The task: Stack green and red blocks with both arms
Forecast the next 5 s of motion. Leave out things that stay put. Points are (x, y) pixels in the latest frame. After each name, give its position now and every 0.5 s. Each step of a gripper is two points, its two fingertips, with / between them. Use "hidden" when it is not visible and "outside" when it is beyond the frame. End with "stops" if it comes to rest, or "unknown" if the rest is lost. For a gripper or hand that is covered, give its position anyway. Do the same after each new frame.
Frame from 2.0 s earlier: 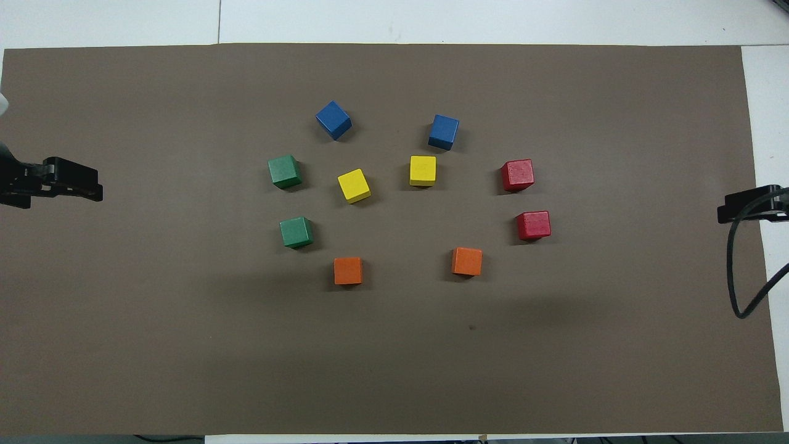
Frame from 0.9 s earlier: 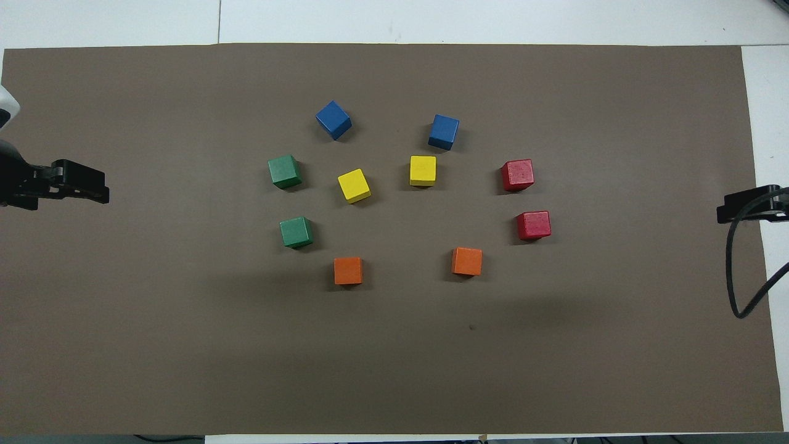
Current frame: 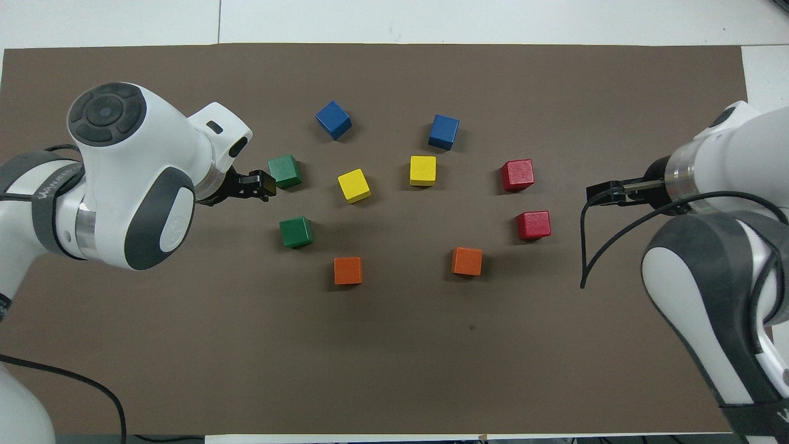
green block: (296, 232) (296, 232) (296, 232) (296, 232) (296, 232) (296, 232) (297, 233) (274, 225) (187, 201) (153, 192) (154, 199)
red block: (533, 224) (533, 224) (533, 224) (533, 224) (533, 224) (533, 224) (533, 224) (537, 223) (563, 215) (619, 198) (623, 195)
robot's left gripper: (262, 193)/(212, 198) (294, 211)/(248, 216) (315, 215)/(271, 224) (312, 216)/(269, 228) (311, 220)/(270, 235) (312, 222)/(272, 238) (316, 227)/(282, 240) (298, 227)/(274, 233) (198, 204)/(172, 206) (168, 193)/(141, 195) (167, 200)/(142, 203)
robot's right gripper: (652, 195)/(596, 199) (607, 210)/(558, 216) (585, 206)/(539, 213) (566, 201)/(522, 209) (560, 205)/(517, 211) (554, 214)/(512, 219) (553, 217)/(511, 222) (546, 220)/(518, 223) (574, 210)/(548, 211) (638, 194)/(612, 194) (637, 190)/(613, 192)

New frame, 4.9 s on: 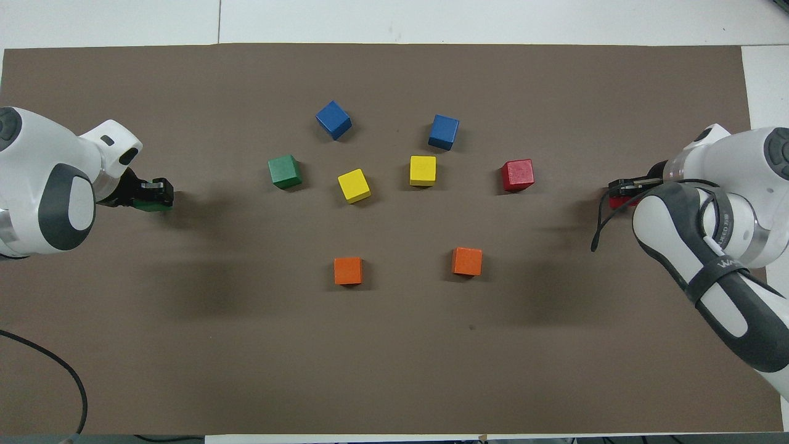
green block: (152, 197) (159, 203) (164, 205) (166, 206) (166, 206) hidden hidden hidden hidden hidden hidden
robot's left gripper: (166, 199)/(141, 202) (172, 203)/(147, 206) (176, 206)/(151, 209) (183, 203)/(140, 207) (199, 162)/(153, 167) (273, 154)/(228, 168) (295, 157)/(252, 170) (298, 158)/(257, 174) (301, 163)/(261, 179) stops
robot's right gripper: (638, 190)/(614, 191) (636, 190)/(612, 191) (640, 189)/(614, 190) (651, 187)/(609, 189) (632, 165)/(585, 165) (582, 152)/(532, 158) (565, 143)/(518, 149) (552, 139)/(506, 143) (547, 151)/(504, 154) (544, 159)/(501, 163) (539, 166)/(500, 170)

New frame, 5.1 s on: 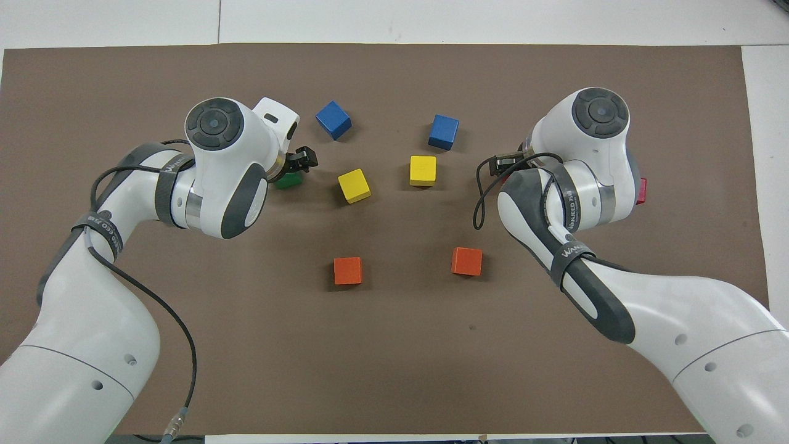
green block: (285, 171) (287, 173) (287, 173) (277, 173) (190, 170) (148, 186) (148, 195) stops
red block: (517, 175) (524, 168) (614, 151) (640, 165) (633, 184) (640, 180) stops
robot's left gripper: (303, 165)/(262, 177) (303, 164)/(262, 176) (303, 164)/(264, 175) (290, 166)/(266, 173) (203, 165)/(176, 170) (164, 183)/(136, 187) (166, 193)/(139, 197) (158, 194)/(131, 198) (158, 194)/(132, 198) (161, 196)/(135, 200) (166, 197)/(134, 201)
robot's right gripper: (537, 168)/(501, 171) (535, 165)/(510, 167) (630, 146)/(603, 145) (654, 160)/(627, 159) (648, 172)/(621, 170) (652, 174)/(626, 171) (649, 178)/(624, 175) (654, 181)/(628, 177) stops

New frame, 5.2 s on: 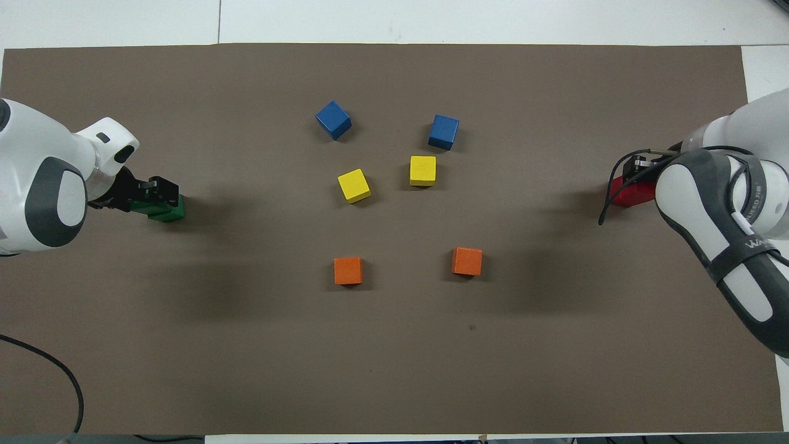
robot's left gripper: (172, 200)/(128, 205) (163, 191)/(116, 196) (122, 196)/(67, 201) (91, 222)/(28, 227) (92, 223)/(27, 226) (107, 208)/(42, 209) (104, 212)/(40, 213) stops
robot's right gripper: (652, 184)/(627, 180) (652, 184)/(627, 180) (652, 184)/(627, 179) (657, 185)/(625, 179) (663, 185)/(622, 177) (669, 159)/(621, 152) (729, 165)/(666, 162) (778, 194)/(706, 194) outside/(731, 199) outside/(739, 199) outside/(734, 206)

